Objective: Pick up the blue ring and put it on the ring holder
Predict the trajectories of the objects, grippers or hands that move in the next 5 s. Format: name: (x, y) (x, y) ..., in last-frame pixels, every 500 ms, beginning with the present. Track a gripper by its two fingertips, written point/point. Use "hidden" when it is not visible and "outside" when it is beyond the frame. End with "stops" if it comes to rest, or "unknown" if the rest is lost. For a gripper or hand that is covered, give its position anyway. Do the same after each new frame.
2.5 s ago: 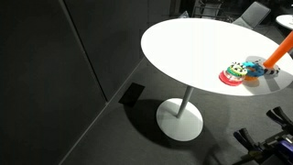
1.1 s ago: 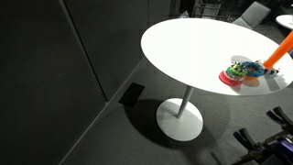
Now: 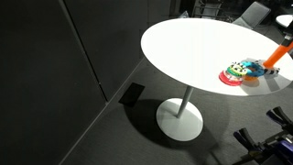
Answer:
blue ring: (252, 69) (252, 69) (252, 69) (252, 69) (252, 69) (252, 69) (252, 69) (254, 69) (255, 67) (259, 59) (266, 47)
gripper: outside/(286, 46) outside/(284, 47) outside/(273, 52) (287, 55)/(266, 58) (284, 61)/(264, 65) (282, 64)/(262, 68) (276, 65)/(257, 68) (268, 67)/(255, 70) (265, 68)/(258, 69) (269, 58)/(262, 60) (277, 47)/(270, 48)

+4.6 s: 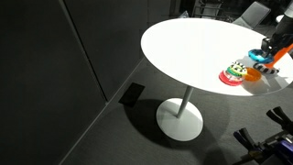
blue ring: (261, 56) (267, 45) (276, 33) (287, 24) (291, 25) (291, 28) (291, 30) (291, 32) (289, 38) (280, 50) (271, 61)
gripper: (271, 56)/(264, 58) (278, 44)/(271, 46) (287, 31)/(279, 34) outside outside outside outside outside outside outside outside

